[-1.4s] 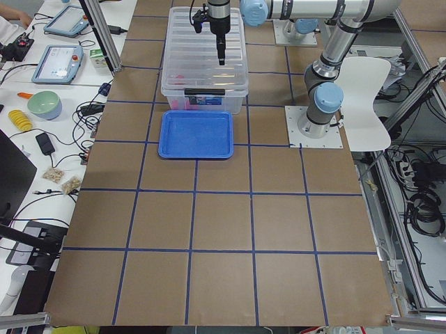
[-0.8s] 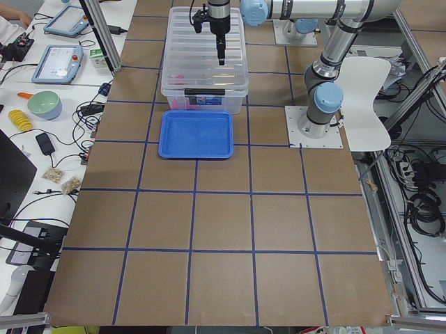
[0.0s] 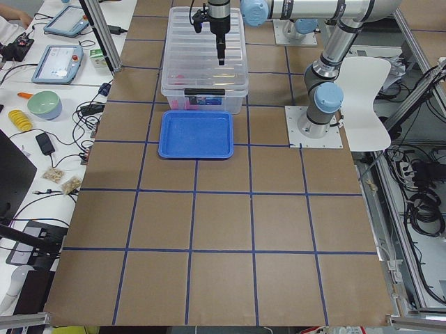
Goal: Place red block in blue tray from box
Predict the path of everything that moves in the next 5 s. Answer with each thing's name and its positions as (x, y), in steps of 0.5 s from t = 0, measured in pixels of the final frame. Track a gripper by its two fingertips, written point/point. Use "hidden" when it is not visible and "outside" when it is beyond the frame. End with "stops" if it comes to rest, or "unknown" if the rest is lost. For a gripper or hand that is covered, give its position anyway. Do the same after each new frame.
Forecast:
clear plastic box lid: (206, 47) (206, 46) (206, 46) (206, 43) (206, 30) (206, 24) (206, 19) (206, 15) stops
robot's left gripper: (222, 65)/(222, 52) (222, 65)/(222, 52) (223, 64)/(222, 52) (222, 65)/(222, 52) (222, 64)/(222, 51) (221, 61)/(221, 47) (216, 64)/(216, 50) (209, 66)/(209, 53) (204, 73)/(205, 60) (203, 81)/(204, 70) (203, 90)/(204, 80)
robot's right gripper: outside outside (207, 11)/(208, 2) (207, 10)/(207, 1) (207, 3)/outside outside outside stops

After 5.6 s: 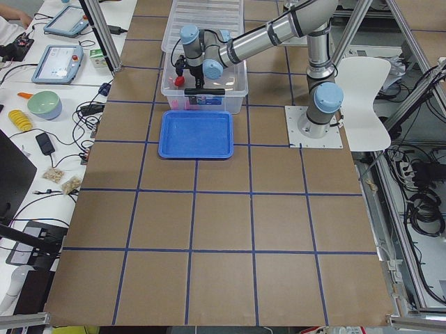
red block: hidden hidden hidden hidden (191, 72) (187, 87) (183, 106) (187, 123) (192, 129) (195, 134) (196, 136)
robot's left gripper: (203, 96)/(203, 85) (203, 98)/(204, 87) (203, 100)/(203, 90) (201, 95)/(201, 91) (196, 81)/(196, 76) (185, 80)/(185, 75) (185, 113)/(186, 107) (191, 131)/(192, 125) (195, 137)/(196, 131) (198, 139)/(198, 133) (198, 141)/(199, 132)

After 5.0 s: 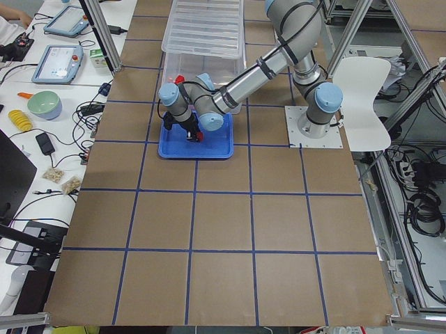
clear plastic box lid: (206, 15) (206, 15) (206, 15) (205, 21) (204, 32) (204, 37) (204, 42) stops
robot's left gripper: (198, 141)/(199, 132) (193, 139)/(195, 123) (191, 119)/(194, 102) (198, 75)/(201, 60) (217, 60)/(218, 47) (223, 61)/(224, 47) (224, 61)/(226, 47) stops
robot's right gripper: outside outside outside outside outside (203, 2)/outside (202, 4)/outside (199, 1)/outside outside outside outside

